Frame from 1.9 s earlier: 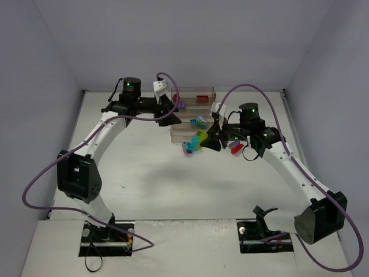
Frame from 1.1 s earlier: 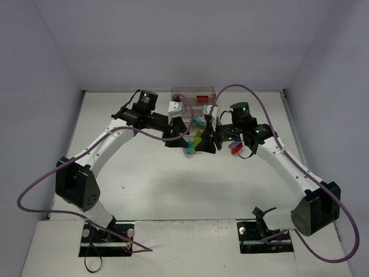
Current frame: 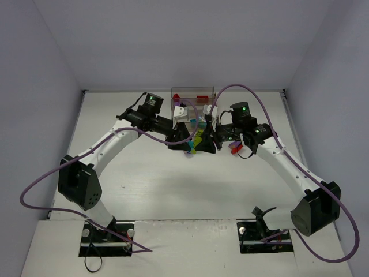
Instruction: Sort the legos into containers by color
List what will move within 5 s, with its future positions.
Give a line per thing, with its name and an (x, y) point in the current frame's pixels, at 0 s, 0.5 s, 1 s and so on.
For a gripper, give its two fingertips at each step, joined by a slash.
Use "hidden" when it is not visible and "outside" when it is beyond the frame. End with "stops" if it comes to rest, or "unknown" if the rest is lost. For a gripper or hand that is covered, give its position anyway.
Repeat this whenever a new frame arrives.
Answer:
small teal brick: (189, 145) (190, 145) (182, 133) hidden hidden (175, 121) stops
long lime green brick: (197, 144) (197, 145) (209, 139) (209, 138) (207, 136) (202, 128) (193, 125) (187, 130) (183, 134) stops
robot's left gripper: (193, 142)/(192, 149) (193, 145)/(192, 148) (182, 135)/(183, 138) (183, 110)/(185, 112) (180, 111)/(185, 115) (176, 106)/(185, 111) (151, 106)/(168, 109) (143, 135)/(160, 137) (148, 139)/(165, 139) (152, 141)/(168, 141) (153, 141)/(169, 141)
robot's right gripper: (194, 149)/(195, 144) (196, 148)/(196, 144) (207, 143)/(210, 138) (208, 141)/(211, 137) (206, 140)/(209, 137) (202, 131)/(205, 128) (191, 124)/(195, 123) (188, 125)/(196, 123) (193, 133)/(201, 131) (192, 141)/(201, 140) (192, 145)/(200, 145)

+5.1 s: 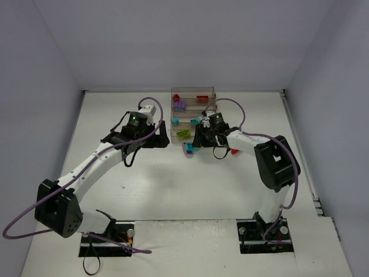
small lime green brick: (197, 144) hidden hidden (193, 131) (194, 130) (194, 132) hidden hidden (192, 137) hidden hidden
long teal brick: (193, 147) (192, 144) (190, 134) (189, 133) (189, 133) (179, 131) (170, 130) (170, 133) (174, 133) (175, 136) (177, 139)
long purple brick: (187, 149) (188, 147) (186, 138) (186, 137) (186, 137) (174, 137) (166, 136) (164, 138) (167, 136) (169, 139) (170, 142)
robot's left gripper: (153, 141)/(169, 141) (160, 144)/(175, 142) (175, 136)/(189, 134) (179, 135)/(191, 133) (184, 134)/(190, 132) (170, 136)/(175, 134) (161, 130)/(168, 129) (162, 136)/(168, 135) (167, 133)/(172, 134) (173, 132)/(177, 134) (171, 138)/(175, 140)
robot's right gripper: (193, 145)/(198, 145) (193, 142)/(197, 142) (192, 132)/(195, 130) (192, 131)/(195, 130) (192, 131)/(196, 129) (193, 125)/(196, 123) (191, 129)/(194, 128) (189, 130)/(198, 127) (186, 129)/(193, 119) (179, 146)/(185, 130) (178, 147)/(183, 132)

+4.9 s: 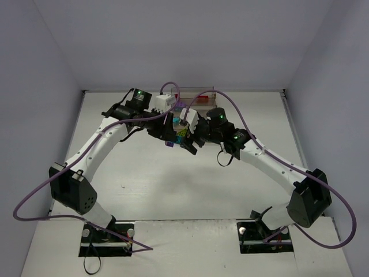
long teal brick: (176, 139) (177, 140) (179, 138) (183, 132) (184, 126) (184, 123) (184, 122) (185, 121) (187, 121) (188, 119) hidden
long purple brick: (170, 141) (171, 142) (174, 140) (178, 135) (178, 129) (176, 127) (176, 125) (175, 124) (171, 126) (166, 128) (161, 134)
robot's left gripper: (171, 137)/(175, 139) (173, 139)/(177, 141) (166, 134)/(177, 139) (158, 124)/(171, 132) (166, 123)/(178, 132) (172, 122)/(183, 132) (175, 123)/(181, 128) (176, 123)/(180, 127) (168, 129)/(172, 132) (162, 130)/(167, 132) (158, 135)/(162, 137)
robot's right gripper: (179, 146)/(185, 130) (176, 148)/(179, 137) (177, 145)/(179, 140) (182, 141)/(184, 137) (183, 133)/(185, 129) (182, 132)/(185, 129) (182, 130)/(185, 127) (182, 129)/(185, 126) (183, 130)/(186, 127) (188, 125)/(191, 121) (190, 119)/(192, 115)

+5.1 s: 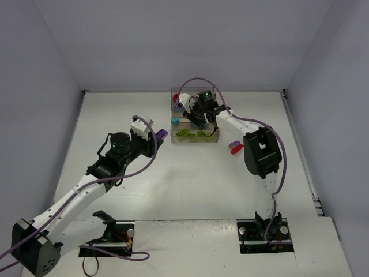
long purple brick: (161, 135) (161, 137) (180, 111) (196, 105) (198, 107) hidden (197, 109) stops
rounded light purple brick: (234, 144) (234, 144) (234, 144) (234, 144) (234, 144) (234, 144) (234, 144) (233, 142) (231, 139) (230, 136) (218, 123)
red brick: (237, 149) (237, 149) (237, 149) (237, 149) (237, 149) (237, 149) (237, 149) (236, 146) (234, 143) (232, 140) (218, 128)
robot's left gripper: (157, 137)/(162, 139) (157, 139)/(162, 141) (175, 115)/(179, 117) (195, 103)/(198, 105) (196, 107)/(199, 108) (193, 105)/(201, 107) (184, 102)/(196, 105) (161, 118)/(174, 121) (158, 127)/(172, 130) (162, 126)/(175, 129) (175, 121)/(187, 122)
robot's right gripper: (190, 120)/(192, 116) (189, 120)/(194, 111) (209, 109)/(217, 103) (240, 116)/(253, 118) (236, 126)/(253, 130) (235, 129)/(250, 133) (230, 135)/(243, 137) (226, 141)/(239, 140) (227, 145)/(235, 144) (228, 136)/(234, 135) (210, 110)/(215, 110)

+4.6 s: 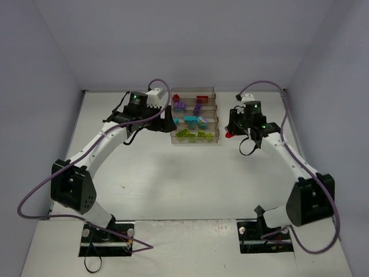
rounded light purple brick: (229, 129) (216, 122) (203, 115) (194, 110) hidden hidden hidden hidden hidden (203, 109) (205, 108)
red brick: (231, 134) (216, 127) (202, 120) (191, 115) (191, 116) (191, 118) (189, 124) (184, 130) (176, 132) (169, 132) (169, 133)
robot's left gripper: (163, 126)/(176, 128) (177, 120)/(190, 121) (182, 118)/(194, 121) (183, 117)/(195, 121) (189, 116)/(196, 118) (191, 118)/(194, 119) (186, 125)/(190, 126) (181, 132)/(185, 133) (170, 132)/(173, 133) (165, 133)/(169, 134) (163, 136)/(167, 137)
robot's right gripper: (228, 128)/(233, 128) (206, 110)/(211, 111) (193, 112)/(197, 113) (192, 112)/(196, 112) (191, 111)/(195, 112) (191, 112)/(195, 113) (187, 118)/(191, 119) (194, 107)/(198, 106) (201, 101)/(204, 99) (199, 106)/(202, 105) (201, 106)/(205, 104)

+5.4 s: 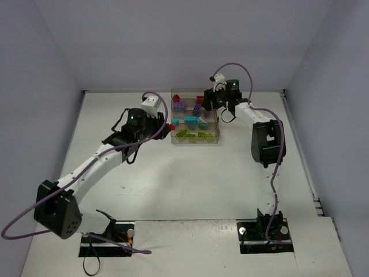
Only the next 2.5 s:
red brick: (170, 126) (177, 107) (184, 90) (184, 95) stops
robot's left gripper: (165, 127)/(169, 128) (179, 88)/(183, 89) (183, 90)/(186, 90) (181, 91)/(189, 91) (168, 88)/(181, 88) (109, 107)/(127, 104)
robot's right gripper: (201, 104)/(209, 100) (212, 83)/(224, 79) (215, 110)/(227, 109) (218, 121)/(231, 119) (226, 120)/(245, 118) (249, 117)/(272, 118)

